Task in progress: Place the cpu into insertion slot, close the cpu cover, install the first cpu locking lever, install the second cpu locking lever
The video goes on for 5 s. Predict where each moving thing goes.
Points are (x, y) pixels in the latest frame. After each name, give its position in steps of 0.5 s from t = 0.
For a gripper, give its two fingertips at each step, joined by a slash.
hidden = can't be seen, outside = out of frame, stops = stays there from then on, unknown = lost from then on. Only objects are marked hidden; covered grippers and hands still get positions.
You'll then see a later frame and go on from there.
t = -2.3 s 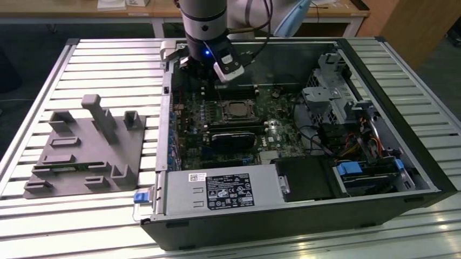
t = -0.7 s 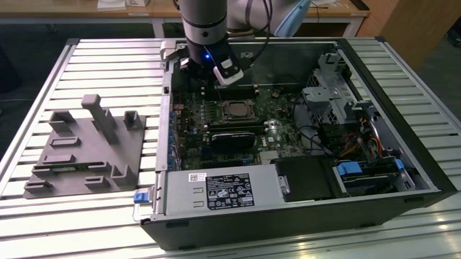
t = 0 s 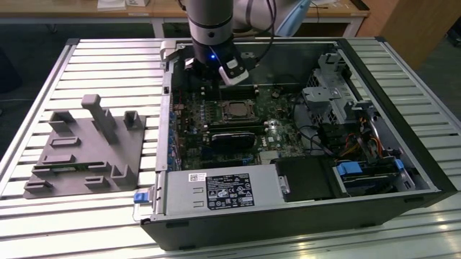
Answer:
metal CPU locking lever: (220, 91) (223, 90) (229, 92) (234, 95) stops
gripper: (216, 90)/(216, 90) (221, 90)/(221, 90) (226, 90)/(226, 90) (230, 90)/(230, 90) (230, 90)/(230, 90) (230, 92)/(230, 92) (231, 94)/(231, 94) (233, 96)/(233, 96) stops

